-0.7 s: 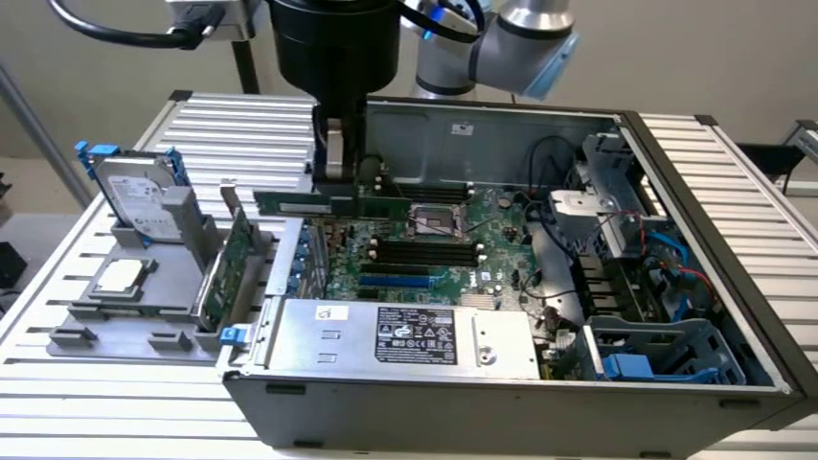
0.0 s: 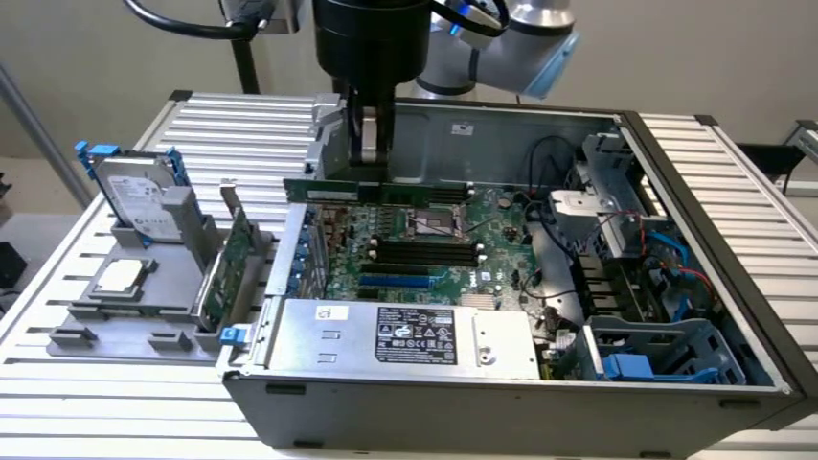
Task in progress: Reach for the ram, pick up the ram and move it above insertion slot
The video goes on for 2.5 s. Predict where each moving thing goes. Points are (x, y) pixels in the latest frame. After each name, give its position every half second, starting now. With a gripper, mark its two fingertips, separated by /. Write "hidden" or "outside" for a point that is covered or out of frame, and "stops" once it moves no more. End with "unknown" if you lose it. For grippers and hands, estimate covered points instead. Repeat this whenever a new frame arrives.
green RAM stick: (358, 193) (375, 185) (394, 180) (416, 182) (431, 183) (435, 183)
black robot gripper: (369, 199)/(371, 192) (387, 191)/(388, 183) (407, 185)/(408, 178) (429, 187)/(430, 179) (444, 188)/(445, 180) (448, 188)/(449, 180)

